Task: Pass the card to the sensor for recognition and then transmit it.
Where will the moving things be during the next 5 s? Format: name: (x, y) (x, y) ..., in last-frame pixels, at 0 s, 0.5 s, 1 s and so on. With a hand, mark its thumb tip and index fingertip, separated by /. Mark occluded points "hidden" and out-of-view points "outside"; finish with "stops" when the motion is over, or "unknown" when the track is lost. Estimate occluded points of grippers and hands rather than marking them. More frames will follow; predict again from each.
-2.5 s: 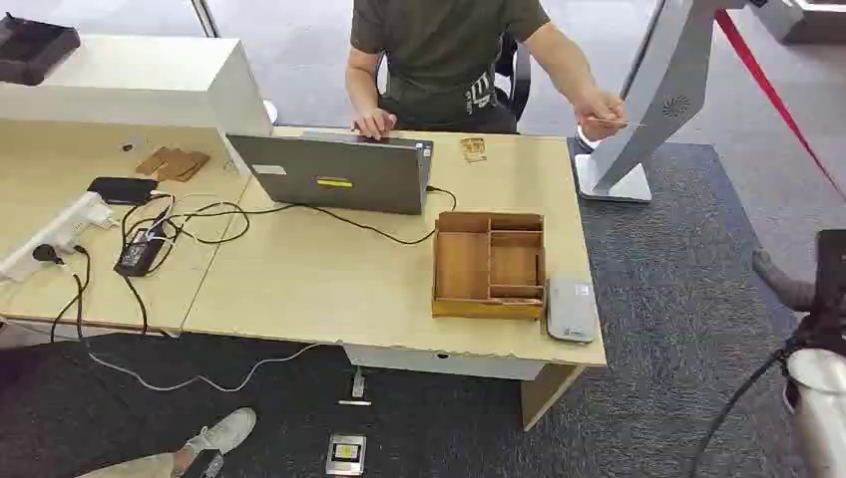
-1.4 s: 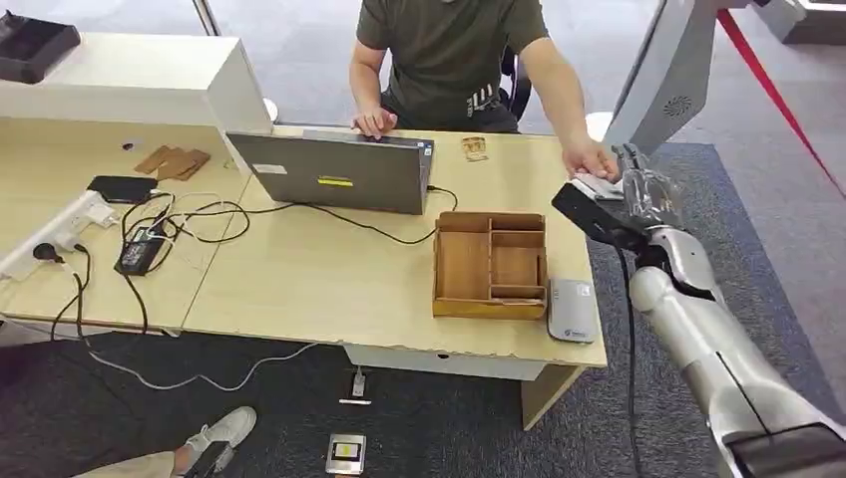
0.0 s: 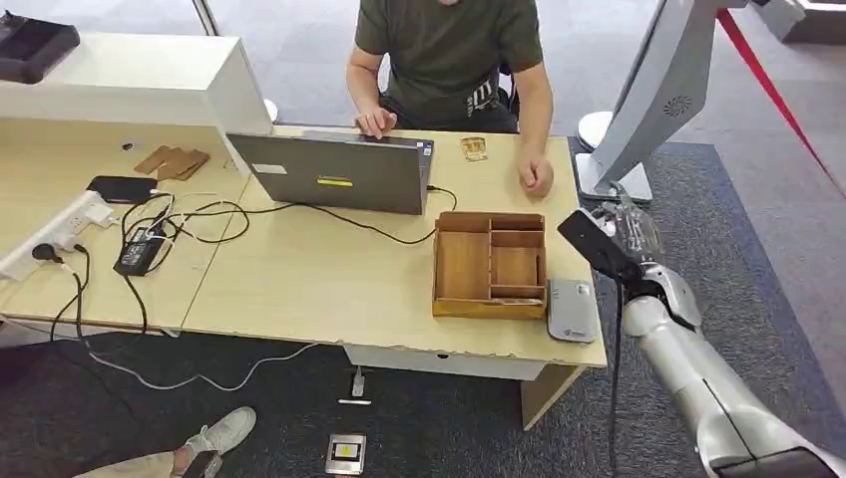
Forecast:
white ID card: (605, 223) (601, 277) (609, 255) (616, 233) (589, 176) (555, 140) (526, 149) (522, 130) (518, 111) (515, 124) (513, 146)
five-fingered robot hand: (596, 214)/(607, 207) (594, 269)/(604, 263) (601, 248)/(613, 240) (608, 226)/(621, 217) (581, 168)/(593, 159) (551, 133)/(561, 124) (527, 145)/(537, 137) (544, 181)/(554, 154) (560, 217)/(572, 171) (544, 253)/(551, 196) (519, 289)/(520, 224)
human hand on the right: (527, 185)/(535, 193) (522, 186)/(530, 194) (522, 187)/(529, 195) (521, 187)/(529, 195) (509, 154)/(517, 166) (494, 133)/(506, 158) (476, 147)/(498, 194) (493, 127)/(508, 157) (509, 108)/(518, 120) (509, 120)/(517, 130) (504, 141)/(513, 153)

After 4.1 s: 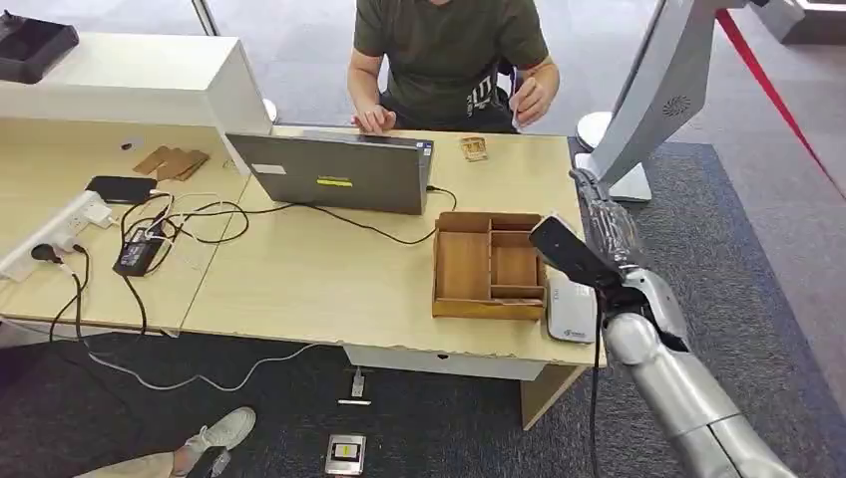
white ID card: (517, 107) (515, 129) (512, 150) (510, 172) stops
five-fingered robot hand: (563, 224)/(575, 174) (539, 260)/(545, 202) (515, 296)/(514, 230) (490, 331)/(484, 257) (502, 333)/(497, 260) (509, 327)/(505, 257) (500, 327)/(496, 256) (509, 326)/(506, 255) (518, 325)/(516, 254) (517, 326)/(514, 255) (512, 329)/(509, 257)
human hand on the right: (513, 104)/(520, 112) (508, 125)/(516, 135) (503, 145)/(512, 157) (498, 165)/(509, 180) stops

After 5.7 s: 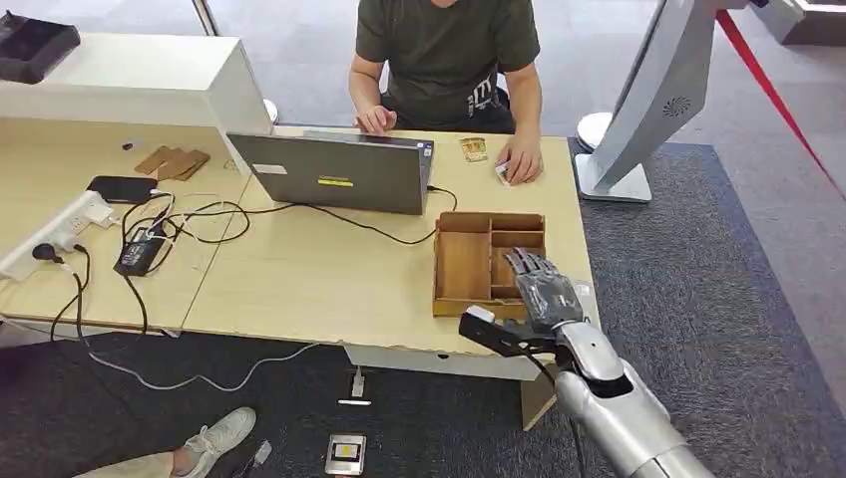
yellow-brown card: hidden hidden hidden (521, 276) (531, 259) (504, 207) (482, 189) (478, 197) (481, 187) (489, 165) (498, 143)
five-fingered robot hand: (509, 324)/(506, 255) (505, 307)/(507, 269) (504, 296)/(508, 277) (517, 268)/(521, 248) (527, 252)/(531, 231) (498, 201)/(502, 180) (480, 186)/(482, 166) (474, 195)/(477, 174) (517, 224)/(527, 205) (593, 267)/(614, 252) (668, 310)/(700, 300)
human hand on the right: (498, 165)/(509, 180) (498, 165)/(509, 180) (498, 165)/(509, 180) (498, 165)/(509, 180) (497, 166)/(506, 180) (497, 166)/(508, 176) (467, 123)/(481, 131) (451, 166)/(465, 182) (454, 172)/(467, 188) (471, 152)/(481, 166) (488, 132)/(496, 143)

